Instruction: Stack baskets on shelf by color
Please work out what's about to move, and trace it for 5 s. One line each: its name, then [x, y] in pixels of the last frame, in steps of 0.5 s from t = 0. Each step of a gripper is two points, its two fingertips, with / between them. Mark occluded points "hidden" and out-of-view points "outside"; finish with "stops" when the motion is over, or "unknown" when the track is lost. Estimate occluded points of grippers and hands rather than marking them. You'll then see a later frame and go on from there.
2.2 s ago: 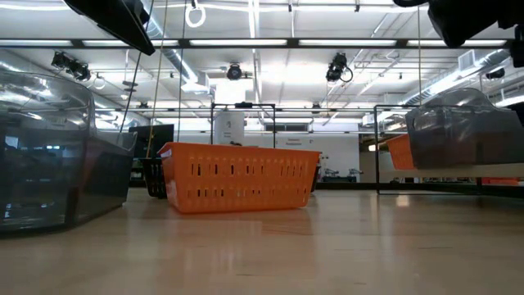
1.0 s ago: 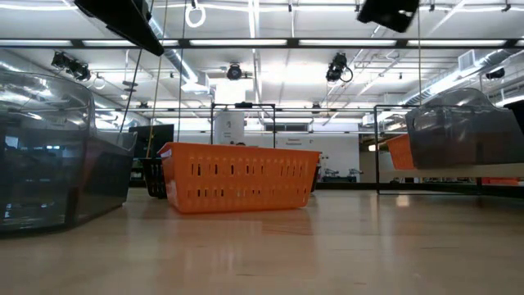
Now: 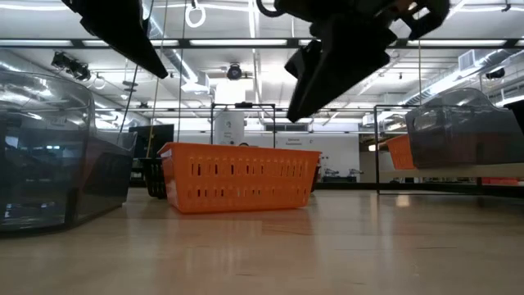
orange slotted basket: [239, 178] [239, 178] [239, 178] [239, 178] [237, 178] [287, 107] [350, 80] [389, 72] [407, 85] [429, 101] [437, 117]
robot's right gripper: [301, 114]/[290, 119] [284, 144]/[272, 144] [283, 170]/[270, 168] [274, 174]/[264, 171] [274, 175]/[271, 174] [311, 98]/[311, 98] [372, 58]/[372, 58] [412, 59]/[412, 59] [437, 84]/[437, 84] [453, 85]/[452, 85] [468, 105]/[468, 105]

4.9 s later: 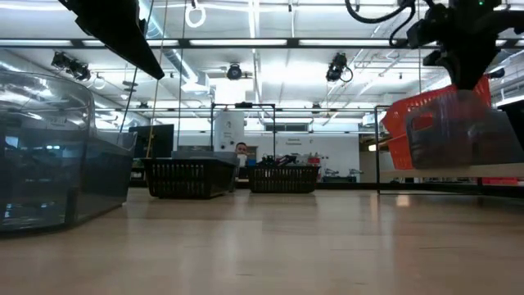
orange slotted basket: [437, 114] [436, 127] [434, 136] [431, 143] stops
translucent gray bin: [49, 154] [49, 154] [49, 154] [49, 154] [49, 154] [49, 154] [49, 154] [49, 154] [49, 154] [68, 154] [73, 154]
robot's left gripper: [161, 77]/[159, 74] [162, 76]/[160, 73] [162, 76]/[160, 73] [162, 76]/[160, 73] [163, 75]/[162, 72] [164, 75]/[163, 73] [164, 85]/[163, 83] [169, 135]/[167, 139] [183, 156]/[181, 161] [189, 163]/[187, 171] [192, 149]/[190, 158]
robot's right gripper: [464, 100]/[463, 100] [465, 114]/[465, 114] [459, 114]/[453, 114] [436, 100]/[431, 102] [351, 71]/[346, 76] [293, 126]/[291, 123] [264, 135]/[263, 132] [253, 123]/[253, 120] [270, 135]/[271, 134] [277, 139]/[277, 138] [280, 140]/[280, 139]

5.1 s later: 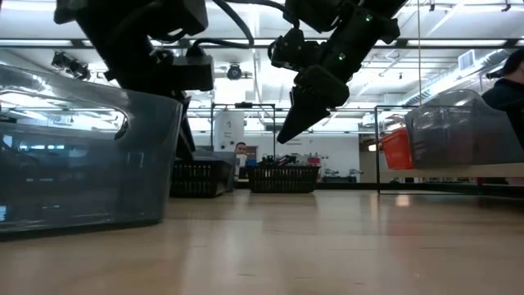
black slotted basket: [187, 179] [187, 179] [193, 174] [232, 172] [261, 160] [260, 157] [260, 156] [261, 154] [267, 145] [288, 150] [314, 162]
translucent gray bin: [73, 154] [84, 145] [87, 154] [87, 154] [86, 154] [81, 154] stops
robot's left gripper: [193, 150]/[191, 158] [194, 172]/[193, 178] [194, 177]/[193, 177] [201, 177]/[201, 178] [218, 164]/[217, 164] [206, 162]/[205, 163] [208, 161]/[207, 161] [211, 159]/[210, 159] [220, 153]/[216, 155] [238, 78]/[231, 80] [217, 38]/[219, 46]
robot's right gripper: [280, 140]/[280, 139] [280, 140]/[280, 139] [284, 142]/[283, 141] [297, 89]/[288, 92] [319, 126]/[303, 128] [299, 110]/[281, 112] [299, 164]/[284, 162] [296, 170]/[283, 169] [296, 172]/[295, 172] [303, 182]/[303, 182] [316, 185]/[316, 185]

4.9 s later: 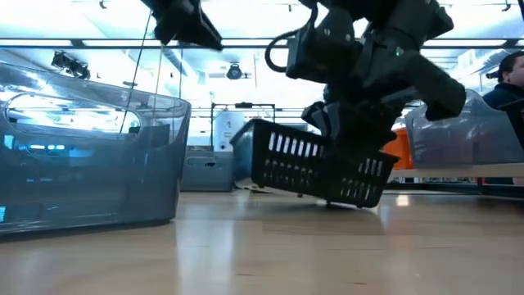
black slotted basket: [314, 164] [314, 146] [355, 83] [445, 25] [503, 21] [519, 25] [522, 24] [522, 42] [518, 40] [520, 92] [521, 119]
robot's left gripper: [220, 39]/[221, 47] [207, 47]/[211, 55] [213, 53]/[216, 54] [209, 57]/[211, 58] [209, 57]/[210, 57] [207, 56]/[208, 55] stops
robot's right gripper: [319, 188]/[319, 188] [314, 180]/[314, 180] [333, 60]/[333, 61] outside outside outside outside outside outside outside outside

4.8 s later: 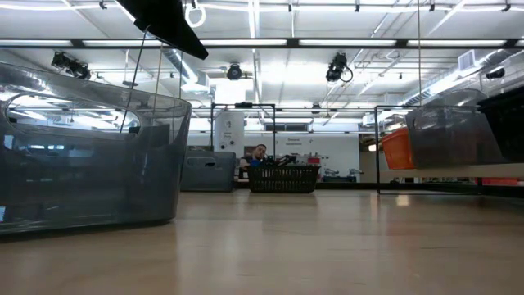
robot's left gripper: [205, 56]/[206, 55] [205, 56]/[206, 55] [205, 56]/[206, 55] [205, 64]/[206, 63] [211, 99]/[212, 102] [225, 102]/[224, 102] [203, 75]/[202, 73] [196, 90]/[195, 88] [196, 95]/[196, 92] stops
robot's right gripper: outside outside outside/[463, 2] [329, 25]/[332, 29] [293, 40]/[299, 42] [282, 69]/[287, 70] [262, 85]/[267, 85] [258, 100]/[263, 100] [247, 133]/[251, 131] [251, 140]/[254, 137] [284, 158]/[282, 155]

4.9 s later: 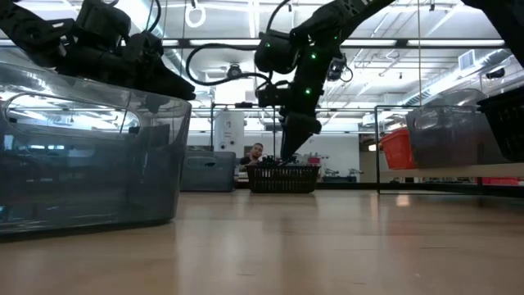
translucent gray bin: [204, 170] [204, 170] [204, 170] [204, 170] [204, 170] [204, 170] [204, 170] [193, 169] [196, 149] [218, 116] [229, 100]
robot's left gripper: [195, 96]/[194, 88] [194, 96]/[194, 89] [194, 97]/[194, 90] [192, 104]/[193, 97] [185, 118]/[187, 115] [197, 141]/[200, 141] [191, 163]/[193, 165] [183, 180]/[182, 183] [181, 158]/[181, 158] [171, 124]/[171, 124] [169, 113]/[168, 113]
robot's right gripper: [284, 158]/[283, 155] [281, 158]/[280, 155] [270, 155]/[270, 152] [232, 129]/[233, 125] [267, 130]/[266, 126] [308, 104]/[303, 108] [349, 103]/[341, 106] [346, 103]/[339, 105] [357, 107]/[349, 108] [370, 76]/[357, 80] [298, 33]/[284, 36]

